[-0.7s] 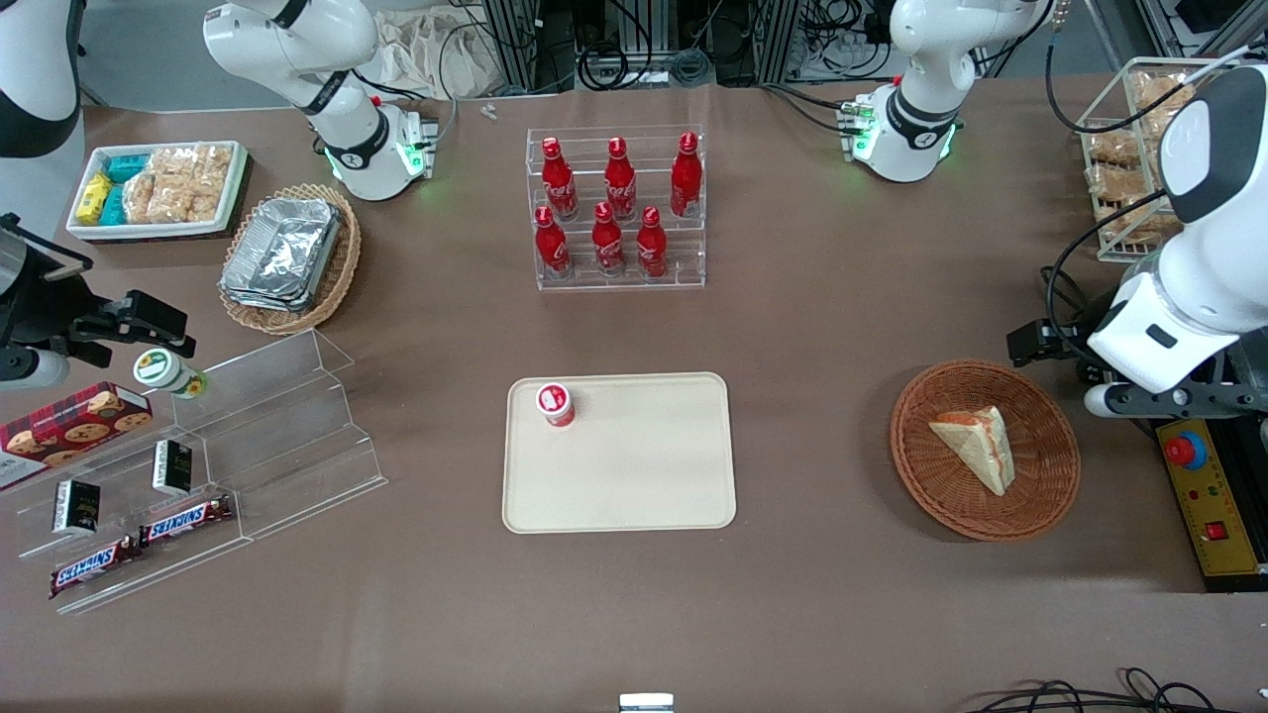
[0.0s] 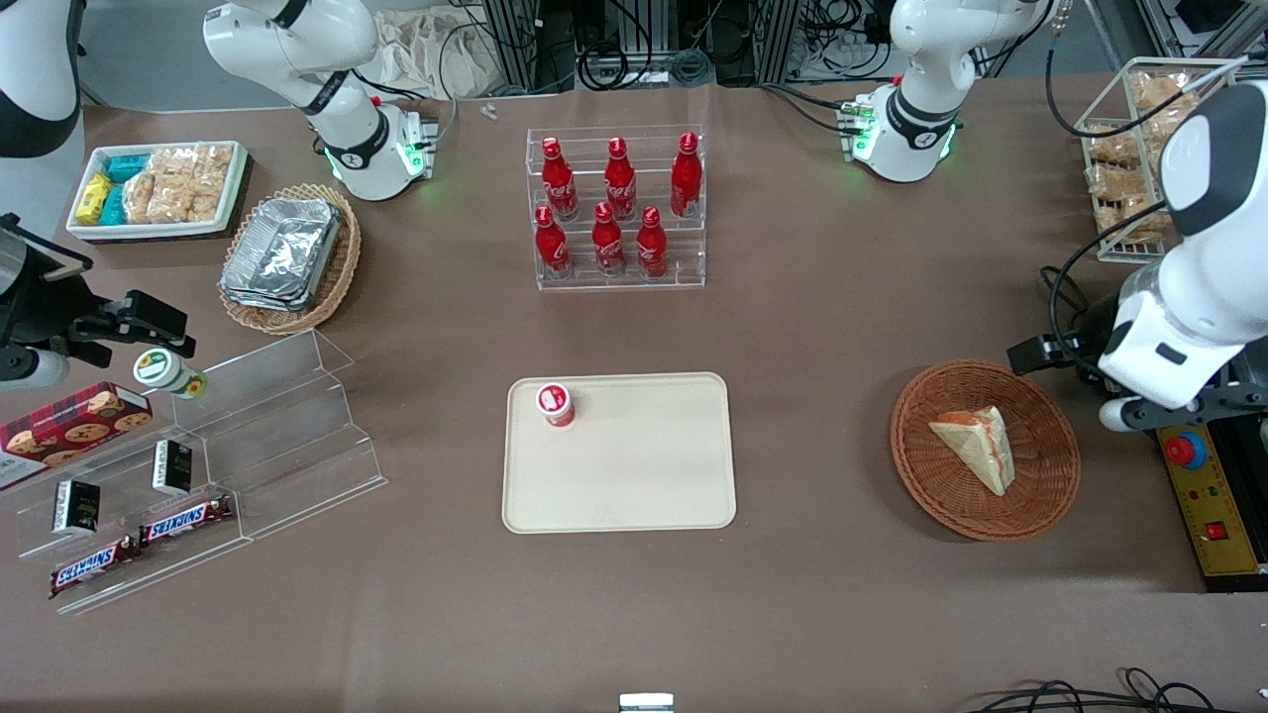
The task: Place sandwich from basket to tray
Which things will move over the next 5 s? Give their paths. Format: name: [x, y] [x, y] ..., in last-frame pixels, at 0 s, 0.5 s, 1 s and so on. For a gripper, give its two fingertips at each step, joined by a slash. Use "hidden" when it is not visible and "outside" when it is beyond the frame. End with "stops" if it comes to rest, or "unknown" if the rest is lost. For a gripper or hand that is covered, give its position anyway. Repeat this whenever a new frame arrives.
triangular sandwich: [977, 446] [977, 446] [977, 446] [977, 446] [977, 446] [977, 446] [988, 440] [975, 416] [943, 382] [774, 392] [724, 436]
gripper: [1016, 373]/[1089, 361] [995, 429]/[1052, 405] [981, 443]/[1030, 416] [975, 439]/[1020, 413] [965, 445]/[1007, 418] [964, 446]/[1001, 422] [974, 440]/[990, 430] [1006, 426]/[1017, 420] [943, 368]/[959, 366] [768, 363]/[782, 365] [698, 415]/[710, 416]

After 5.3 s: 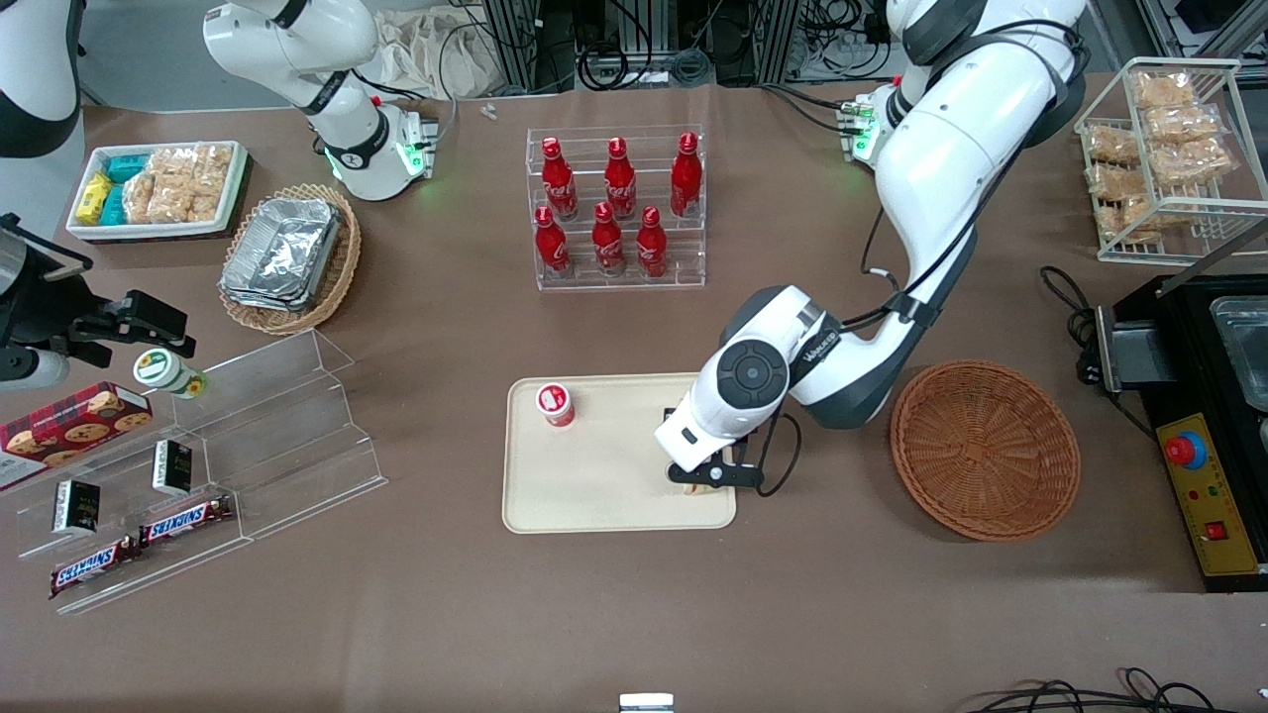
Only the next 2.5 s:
gripper: [694, 434]/[706, 434] [696, 449]/[707, 450] [681, 454]/[720, 455] [744, 465]/[807, 463] [876, 422]/[945, 426] [987, 383]/[1061, 386]

